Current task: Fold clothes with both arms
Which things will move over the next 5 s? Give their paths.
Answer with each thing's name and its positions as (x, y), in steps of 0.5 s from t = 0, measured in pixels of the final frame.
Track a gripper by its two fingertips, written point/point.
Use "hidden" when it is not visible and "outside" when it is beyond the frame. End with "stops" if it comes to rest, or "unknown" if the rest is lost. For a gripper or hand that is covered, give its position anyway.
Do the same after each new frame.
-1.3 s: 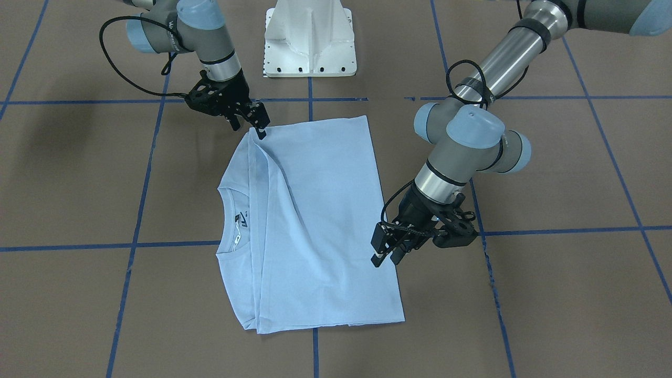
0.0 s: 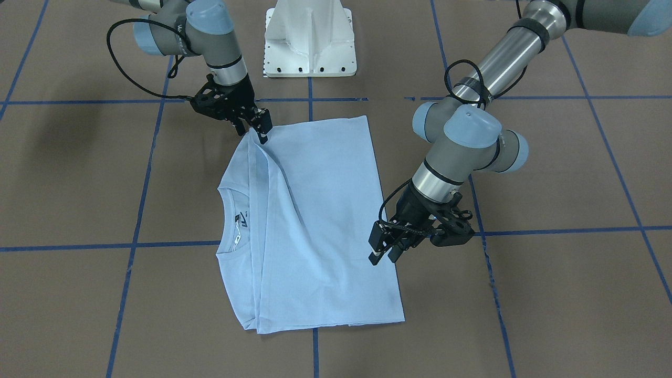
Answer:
light blue t-shirt: (310, 230) (309, 229) (309, 228) (309, 227) (309, 227) (308, 226) (308, 226) (308, 225) (308, 225) (305, 219) (302, 210)
robot's left gripper: (390, 261)/(373, 263) (390, 260)/(372, 263) (389, 260)/(371, 262) (373, 232)/(356, 235) (364, 153)/(350, 155) (361, 123)/(348, 127) (366, 118)/(352, 123) (366, 116)/(353, 122) (364, 115)/(352, 120) (362, 116)/(355, 120) (357, 116)/(357, 116)
robot's right gripper: (264, 143)/(243, 136) (261, 144)/(244, 138) (254, 141)/(253, 141) (252, 134)/(251, 133) (253, 131)/(252, 131) stops

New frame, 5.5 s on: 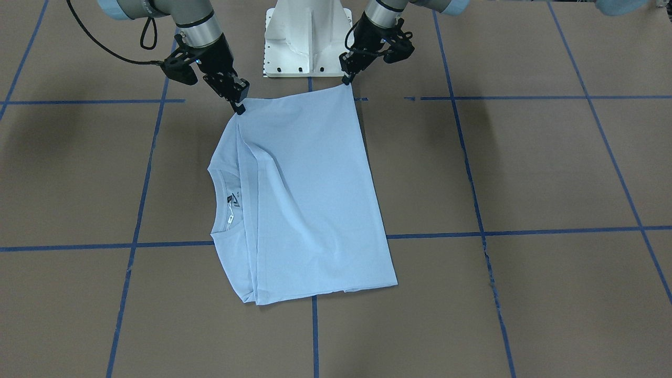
light blue t-shirt: (298, 202) (300, 189) (302, 177) (306, 201) (309, 206) (310, 211) (311, 217) (312, 222) stops
robot's left gripper: (345, 86)/(344, 86) (336, 41)/(336, 41) (350, 68)/(350, 68) (366, 131)/(366, 131) (382, 164)/(381, 164) (397, 182)/(397, 182) (415, 227)/(412, 227) (450, 260)/(431, 264) (489, 241)/(455, 239) (641, 223)/(595, 212) outside
robot's right gripper: (242, 115)/(241, 114) (235, 91)/(234, 91) (236, 143)/(235, 143) (246, 191)/(246, 190) (263, 214)/(262, 213) (272, 230)/(272, 229) (275, 261)/(274, 259) (270, 309)/(243, 294) (146, 323)/(107, 308) outside outside

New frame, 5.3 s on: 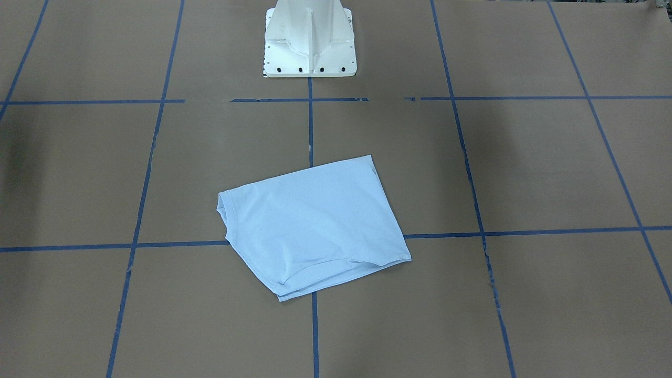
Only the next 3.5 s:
robot's left gripper: outside outside/(667, 164) outside/(669, 157) outside/(668, 155) outside/(666, 152) outside/(665, 149) outside/(668, 152) outside

